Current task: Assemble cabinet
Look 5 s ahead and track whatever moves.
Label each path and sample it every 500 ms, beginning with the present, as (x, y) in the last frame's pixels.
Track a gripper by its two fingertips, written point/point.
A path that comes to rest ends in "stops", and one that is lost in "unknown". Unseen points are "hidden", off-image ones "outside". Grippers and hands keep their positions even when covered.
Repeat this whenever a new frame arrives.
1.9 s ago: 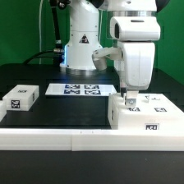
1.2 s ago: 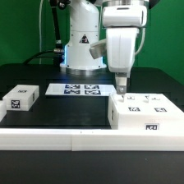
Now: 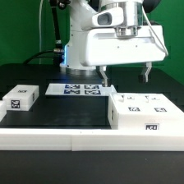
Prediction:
white cabinet body with doors: (145, 113) (145, 113) (145, 113) (145, 113) (145, 113) (145, 113) (145, 113) (145, 113) (144, 112) (144, 109) (143, 106)
gripper: (109, 86)/(141, 83) (108, 88)/(142, 85) (113, 97)/(147, 95) (114, 97)/(148, 95) (118, 108)/(151, 107) (113, 108)/(145, 106) (114, 111)/(148, 109) (118, 112)/(152, 111) (128, 112)/(138, 111) (132, 112)/(132, 112) (133, 100)/(133, 100)

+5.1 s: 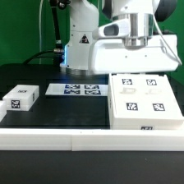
white cabinet body with doors: (143, 105) (143, 102) (140, 99) (139, 99) (139, 98) (140, 96) (140, 94) (137, 95) (133, 97) (129, 100) (128, 100)
gripper: (133, 96)/(134, 96) (133, 85)/(133, 85) (131, 76)/(132, 76) (131, 75)/(131, 75) (132, 68)/(132, 68) (133, 67)/(133, 67) (136, 61)/(136, 61) (132, 56)/(132, 56) (134, 50)/(135, 50) (122, 51)/(147, 49) (101, 57)/(137, 54)

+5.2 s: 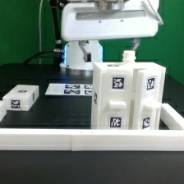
white rectangular cabinet top: (21, 97) (21, 97) (21, 97) (21, 97) (21, 97) (21, 97) (21, 97) (30, 81) (40, 65) (49, 49) (69, 35)
gripper: (90, 61)/(126, 59) (86, 61)/(122, 59) (38, 67)/(74, 65) (21, 68)/(57, 67) (0, 80)/(34, 80) (0, 89)/(33, 90) (3, 96)/(36, 96) (9, 96)/(32, 97) (12, 86)/(35, 85) (38, 49)/(63, 48) (58, 34)/(85, 34)

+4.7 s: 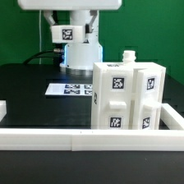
white rectangular cabinet top: (68, 34) (69, 35) (108, 34) (125, 36) (128, 41) (132, 44) (130, 44) (129, 44) (131, 47) (133, 49) (134, 50)
gripper: (56, 34)/(82, 34) (58, 34)/(85, 34) (96, 28)/(125, 28) (107, 32)/(138, 33) (109, 39)/(140, 40) (112, 42)/(144, 42) (114, 43)/(146, 43) (108, 42)/(140, 42) (115, 45)/(146, 46) (114, 49)/(146, 49) (116, 50)/(148, 50)

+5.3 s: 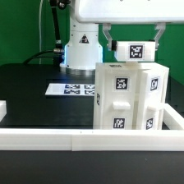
white cabinet body with doors: (130, 101) (131, 101) (133, 101) (137, 102) (140, 102) (141, 102) stops
white rectangular cabinet top: (135, 51) (134, 51) (133, 52) (138, 52) (143, 52) (144, 52) stops
gripper: (116, 50)/(148, 50) (117, 50)/(149, 50) (120, 51)/(150, 50) (125, 52)/(149, 50) (133, 53)/(145, 50) (137, 53)/(144, 51) (138, 40)/(150, 32) (138, 38)/(157, 31) (134, 33)/(175, 25) (131, 33)/(178, 25) (129, 29)/(173, 27)

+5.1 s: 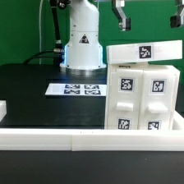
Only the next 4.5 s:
gripper: (129, 29)/(172, 27) (139, 31)/(164, 31) (145, 36)/(154, 37) (144, 47)/(144, 46) (141, 53)/(143, 51) (140, 53)/(143, 51) (134, 53)/(148, 51) (128, 53)/(155, 53) (128, 53)/(160, 53) (132, 54)/(163, 52)

